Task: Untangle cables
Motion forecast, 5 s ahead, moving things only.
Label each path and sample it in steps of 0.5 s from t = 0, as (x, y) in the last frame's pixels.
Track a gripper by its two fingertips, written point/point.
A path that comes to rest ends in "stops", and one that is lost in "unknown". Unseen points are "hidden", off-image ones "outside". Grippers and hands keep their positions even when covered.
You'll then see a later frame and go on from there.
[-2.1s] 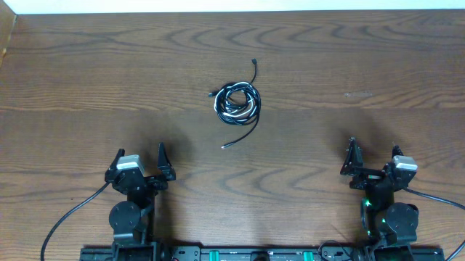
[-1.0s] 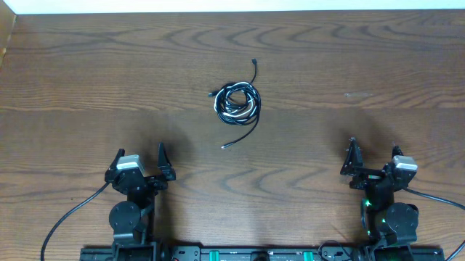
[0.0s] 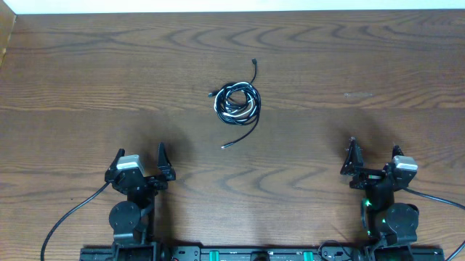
robot's left gripper: (124, 151)/(161, 145) (125, 151)/(161, 145) (131, 152)/(167, 148) (131, 138)/(169, 135) (148, 136)/(183, 135) (147, 115)/(182, 112) (152, 97)/(185, 91) (154, 96)/(185, 91) (177, 101)/(202, 97) (213, 92)/(229, 91) (228, 98)/(241, 95)
robot's right gripper: (354, 142)/(393, 147) (342, 144)/(380, 143) (338, 144)/(376, 138) (332, 125)/(371, 115) (304, 79)/(337, 64) (274, 72)/(304, 60) (281, 75)/(313, 62) (283, 83)/(311, 71) (303, 84)/(328, 79) (310, 84)/(335, 81) (308, 91)/(334, 88)

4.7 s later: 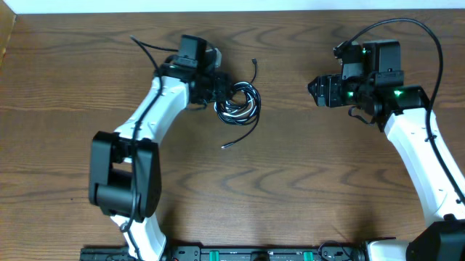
black cable: (239, 104) (239, 104) (239, 104) (238, 104) (238, 104) (238, 104) (238, 100) (238, 102) (238, 115) (238, 129) (240, 132)
white cable: (235, 104) (235, 104) (235, 103) (235, 103) (235, 103) (235, 103) (235, 99) (235, 101) (234, 112) (234, 124) (237, 128)
robot's left gripper: (219, 93)/(235, 91) (231, 100)/(243, 97) (229, 104)/(241, 100) (220, 99)/(237, 97) (211, 96)/(229, 97) (212, 98)/(228, 99) (218, 105)/(219, 105) (212, 69)/(214, 69) (214, 87)/(216, 87) (223, 116)/(225, 116) (234, 120)/(235, 120)
robot's right gripper: (309, 87)/(335, 84) (308, 90)/(334, 88) (308, 91)/(334, 88) (308, 90)/(334, 87) (307, 91)/(333, 88) (304, 93)/(331, 91) (303, 93)/(330, 91) (289, 87)/(312, 83) (265, 90)/(280, 82) (244, 111)/(261, 95) (250, 118)/(265, 101)

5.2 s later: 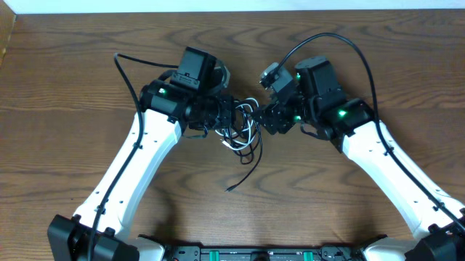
black cable: (241, 132) (253, 92) (251, 75) (251, 78) (254, 88) (266, 105) (312, 105) (308, 111) (293, 111) (278, 109) (276, 113)
white cable: (238, 128) (253, 85) (249, 69) (247, 71) (249, 86) (260, 104) (312, 102) (308, 102) (294, 108) (281, 115) (280, 117)
robot's left gripper: (232, 116)/(233, 116) (247, 79)/(248, 79) (230, 63)/(231, 62) (232, 64)/(233, 63) (237, 67)/(237, 67) (223, 94)/(225, 93) (207, 95)/(210, 94) (210, 88)/(215, 86) (196, 91)/(203, 89) stops
robot's right gripper: (254, 113)/(272, 98) (260, 96)/(278, 87) (269, 92)/(286, 89) (268, 96)/(279, 95) (280, 96)/(280, 96) (326, 92)/(326, 92) (345, 90)/(345, 90) (305, 75)/(305, 75) (291, 41)/(291, 41) (280, 72)/(280, 72) (254, 82)/(270, 81)

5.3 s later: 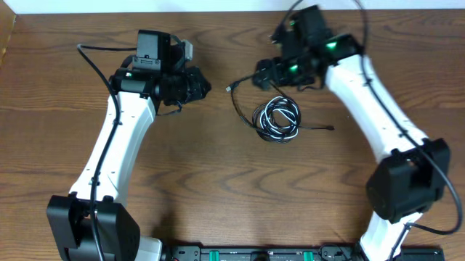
black cable: (274, 115) (272, 114) (272, 114) (272, 114) (265, 109) (253, 103) (240, 96) (229, 91) (227, 90) (230, 89) (238, 87)
white cable: (279, 118) (279, 118) (279, 118) (279, 118) (271, 114) (256, 105) (242, 95) (229, 86) (226, 86) (229, 84) (238, 81)
robot's left gripper: (203, 87)/(211, 86) (256, 96)/(272, 101) (283, 122)/(295, 128) (284, 129)/(295, 135) (287, 132)/(288, 133) (260, 71)/(261, 72) (243, 74)/(244, 73) (239, 73)/(240, 72) (232, 70)/(233, 69) (235, 68)/(236, 67) (239, 77)/(240, 76)
robot's right gripper: (259, 78)/(289, 76) (327, 61)/(359, 68) (333, 68)/(368, 73) (334, 68)/(369, 73) (333, 68)/(368, 74) (297, 65)/(323, 63) (262, 71)/(277, 64) (241, 79)/(258, 73) (235, 79)/(253, 74) (240, 71)/(249, 70) (263, 64)/(263, 64)

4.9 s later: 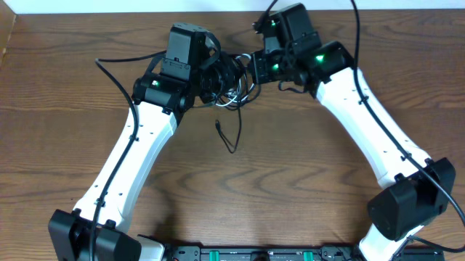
black cable: (235, 88) (249, 82) (248, 81) (246, 94) (250, 112) (252, 132) (252, 136) (252, 136) (252, 136) (257, 132) (266, 125)
white cable: (233, 83) (253, 77) (265, 77) (269, 87) (270, 103) (262, 129) (261, 134) (261, 134) (261, 134) (262, 125) (265, 109)
robot's left gripper: (239, 73)/(240, 72) (221, 75)/(222, 74) (163, 62)/(164, 62) (157, 82)/(159, 81) (176, 105)/(177, 105) (183, 108)/(201, 106) (233, 107)/(251, 109) (257, 126)/(275, 129) (256, 123)/(265, 125) (259, 125)/(260, 125) (253, 64)/(254, 64)
robot's right gripper: (253, 67)/(253, 67) (305, 60)/(305, 60) (330, 69)/(330, 69) (345, 72)/(345, 72) (315, 76)/(321, 76) (312, 79)/(334, 79) (306, 78)/(329, 77) (321, 75)/(344, 76) (320, 75)/(345, 76) (320, 75)/(344, 76) (305, 75)/(327, 74)

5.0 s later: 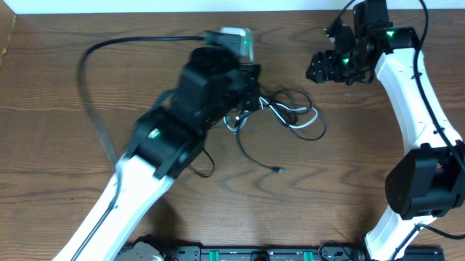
black cable: (266, 125) (243, 136) (232, 140) (232, 138) (234, 137) (238, 136) (238, 136) (240, 132) (253, 115) (263, 108) (270, 104)
white cable: (265, 109) (230, 99) (223, 91) (222, 90) (222, 102) (223, 112) (223, 112) (228, 109) (253, 90) (271, 56) (282, 35)
robot's left gripper: (253, 64)/(254, 64) (232, 39)/(234, 40) (231, 49)/(232, 49) (215, 50)/(217, 50) (214, 103)/(215, 103) (215, 118)/(217, 118) (215, 119)/(217, 120) (214, 117)/(220, 117) (210, 116)/(225, 117) (211, 114)/(226, 115) (193, 108)/(209, 107)
robot's right gripper: (305, 75)/(327, 74) (287, 77)/(304, 73) (272, 81)/(286, 77) (254, 85)/(268, 86) (245, 95)/(258, 97) (245, 91)/(258, 93) (239, 93)/(247, 94) (245, 92)/(245, 92) (275, 26)/(275, 26) (283, 10)/(283, 10) outside

